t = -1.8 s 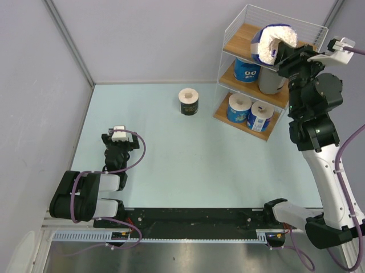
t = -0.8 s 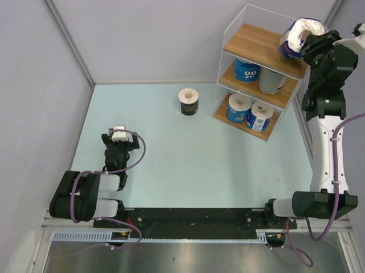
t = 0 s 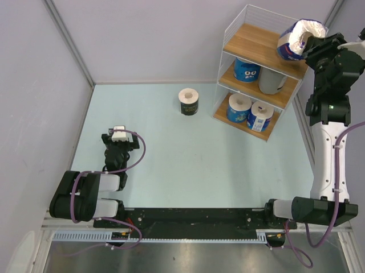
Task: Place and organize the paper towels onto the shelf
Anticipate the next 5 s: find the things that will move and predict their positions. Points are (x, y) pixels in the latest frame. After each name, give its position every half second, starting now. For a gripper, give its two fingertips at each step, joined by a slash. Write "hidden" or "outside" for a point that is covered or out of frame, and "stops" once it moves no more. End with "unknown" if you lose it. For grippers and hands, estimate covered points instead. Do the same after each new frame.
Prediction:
robot's left gripper: (115, 133)/(134, 132) (115, 133)/(134, 132) (115, 133)/(134, 132) (115, 133)/(134, 132) (115, 133)/(134, 132) (113, 133)/(133, 131) (112, 123)/(130, 118) (143, 101)/(152, 96) (167, 75)/(180, 72) (167, 94)/(181, 91) (172, 95)/(187, 93)
robot's right gripper: (313, 38)/(319, 43) (313, 38)/(319, 43) (308, 36)/(318, 45) (306, 29)/(318, 39) (303, 31)/(316, 40) (277, 86)/(293, 88) (255, 120)/(269, 120) (253, 127)/(266, 129) (251, 132)/(264, 134) (250, 133)/(263, 136) (248, 135)/(261, 138)

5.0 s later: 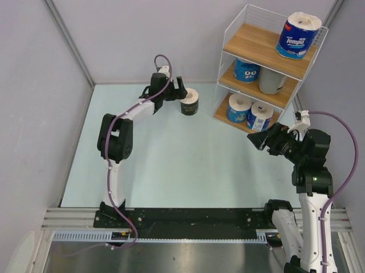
black-wrapped paper roll: (189, 101) (189, 101) (191, 104) (187, 122) (202, 138) (221, 113) (238, 79) (249, 56) (251, 43) (250, 34) (252, 40)
robot's left gripper: (172, 94)/(187, 93) (175, 97)/(188, 97) (184, 97)/(190, 98) (179, 115)/(184, 116) (192, 128)/(197, 132) (213, 111)/(218, 117) (225, 64)/(232, 70) (233, 48)/(241, 53) (235, 35)/(243, 39) (234, 28)/(242, 31) (237, 35)/(244, 38)
robot's right gripper: (249, 135)/(261, 138) (248, 136)/(260, 139) (248, 136)/(260, 139) (247, 137)/(259, 141) (248, 138)/(260, 142) (249, 140)/(261, 144) (249, 141)/(262, 145) (248, 144)/(260, 148) stops

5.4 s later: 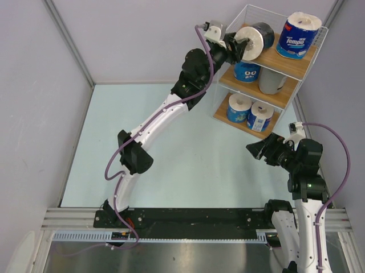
black-wrapped paper roll: (254, 41) (257, 41) (261, 41) (262, 43) (249, 49) (207, 100) (185, 145) (194, 163) (195, 166) stops
robot's left gripper: (236, 33)/(248, 38) (235, 30)/(251, 35) (241, 33)/(252, 38) (247, 39)/(252, 41) (230, 42)/(235, 45) (175, 94)/(180, 96) (171, 139)/(175, 140) (186, 156)/(189, 158) (181, 154)/(196, 160) (170, 148)/(187, 153) (161, 151)/(178, 154)
robot's right gripper: (247, 146)/(260, 150) (247, 146)/(260, 150) (247, 146)/(260, 150) (247, 146)/(260, 150) (247, 146)/(260, 150) (247, 146)/(260, 151) (244, 148)/(256, 151) (216, 164)/(228, 162) (209, 163)/(225, 162) (199, 163)/(214, 163) (195, 161)/(209, 161)

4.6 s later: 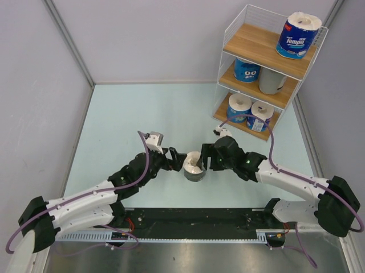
black-wrapped paper roll: (195, 166) (195, 166) (195, 168) (199, 153) (214, 100) (240, 62) (264, 39) (266, 36) (265, 34) (264, 33) (265, 30)
robot's left gripper: (169, 149)/(186, 154) (160, 151)/(178, 155) (153, 153)/(172, 155) (147, 147)/(167, 147) (145, 149)/(165, 149) (144, 154)/(164, 154) (145, 156)/(165, 156) stops
robot's right gripper: (198, 164)/(213, 163) (195, 162)/(209, 161) (195, 163)/(204, 163) (201, 158)/(209, 157) (220, 100)/(230, 100) (242, 44)/(253, 46) (271, 37)/(282, 40) (274, 34)/(284, 38) (270, 31)/(284, 36) (269, 25)/(286, 32) (269, 21)/(286, 28)

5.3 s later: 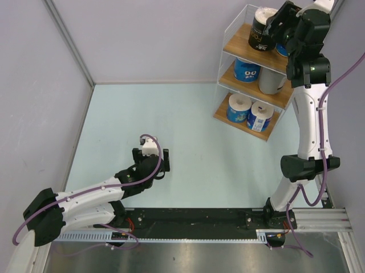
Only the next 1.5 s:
robot's left gripper: (146, 157)/(166, 157) (145, 157)/(165, 158) (142, 155)/(162, 154) (137, 156)/(157, 154)
robot's right gripper: (270, 19)/(286, 27) (277, 44)/(294, 49) (277, 101)/(298, 107) (266, 141)/(284, 148)

